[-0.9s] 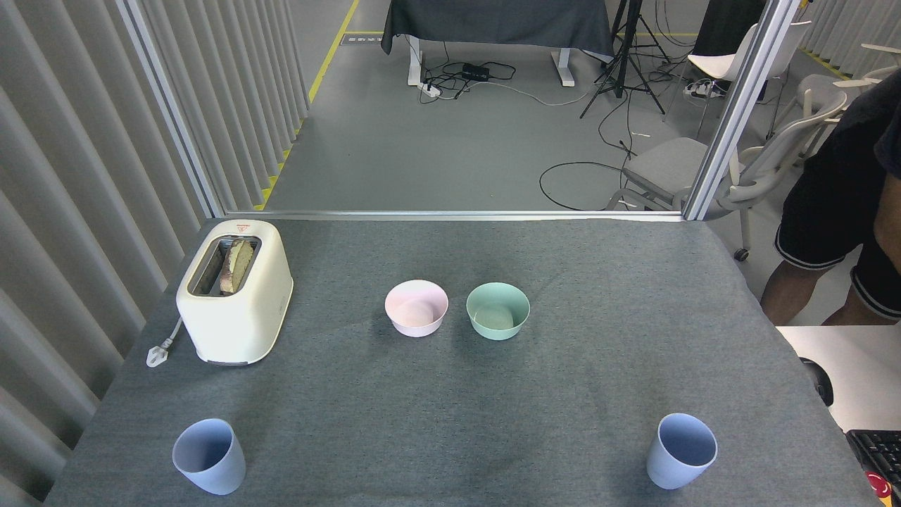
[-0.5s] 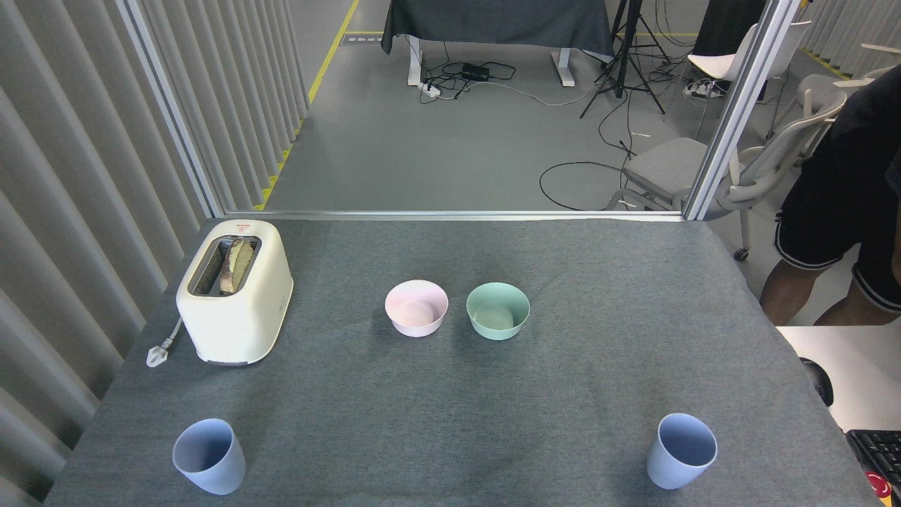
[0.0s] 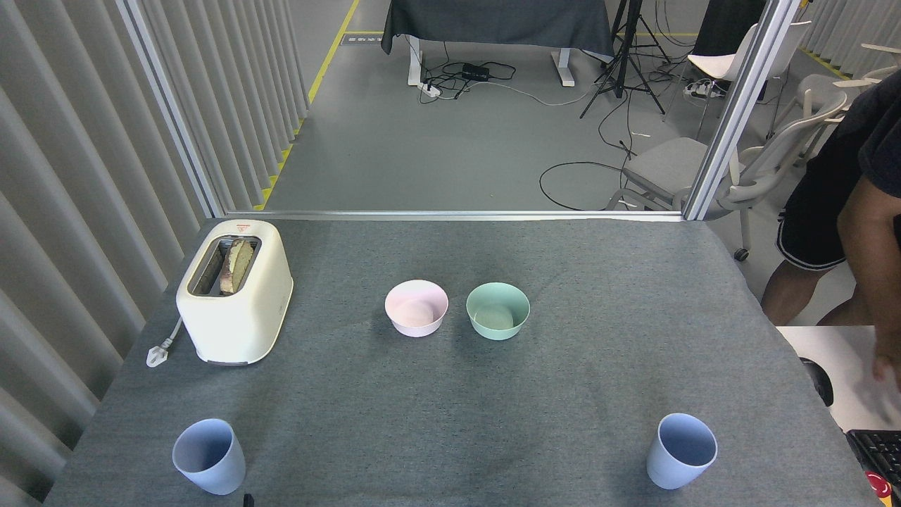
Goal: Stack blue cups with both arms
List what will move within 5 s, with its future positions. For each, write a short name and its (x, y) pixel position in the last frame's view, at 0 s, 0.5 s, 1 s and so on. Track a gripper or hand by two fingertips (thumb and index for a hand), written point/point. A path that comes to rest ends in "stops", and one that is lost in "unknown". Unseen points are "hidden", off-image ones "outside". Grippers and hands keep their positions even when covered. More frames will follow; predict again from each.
blue cup: (210, 456) (210, 455) (208, 452) (207, 450) (233, 444) (369, 428) (396, 435) stops
human hand: (900, 369)/(897, 390) (851, 361)/(850, 384) (832, 359)/(829, 384) (831, 359)/(826, 386) (831, 359)/(825, 386) (831, 356)/(825, 380) (838, 328)/(825, 336) (862, 219)/(836, 230) (890, 193)/(860, 208) (892, 195)/(864, 210) (859, 180)/(835, 191)
robot's left gripper: outside/(254, 498) (197, 489)/(262, 475) (199, 463)/(262, 449) (190, 456)/(251, 439) (208, 435)/(238, 428) (385, 414)/(412, 422) (392, 424)/(441, 442) (386, 453)/(440, 473) outside outside outside
robot's right gripper: outside outside outside outside outside outside outside outside outside outside/(641, 504) (702, 479)/(639, 472)

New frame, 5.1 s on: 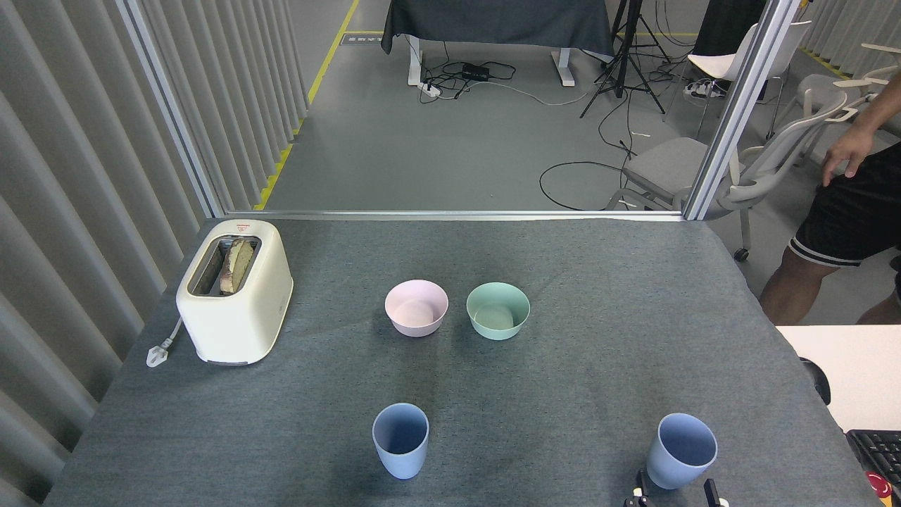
blue cup: (681, 451) (682, 450) (680, 440) (627, 393) (447, 354) (400, 391) (402, 394) (401, 401) (403, 411) (403, 420) (400, 421)
human hand: (850, 176)/(826, 186) (822, 182)/(805, 189) (776, 187)/(756, 199) (762, 184)/(743, 196) (800, 183)/(777, 197) (842, 178)/(816, 192) (843, 174)/(815, 188) (842, 171)/(814, 184) (853, 177)/(822, 190) (860, 180)/(829, 194) (843, 175)/(818, 187)
robot's right gripper: (703, 474)/(640, 468) (710, 460)/(647, 454) (697, 446)/(655, 442) (642, 368)/(606, 369) (446, 348)/(407, 362) (414, 379)/(373, 398) (416, 383)/(375, 403) (418, 389)/(373, 411) (420, 396)/(375, 419) (429, 381)/(366, 409) (553, 383)/(489, 392)

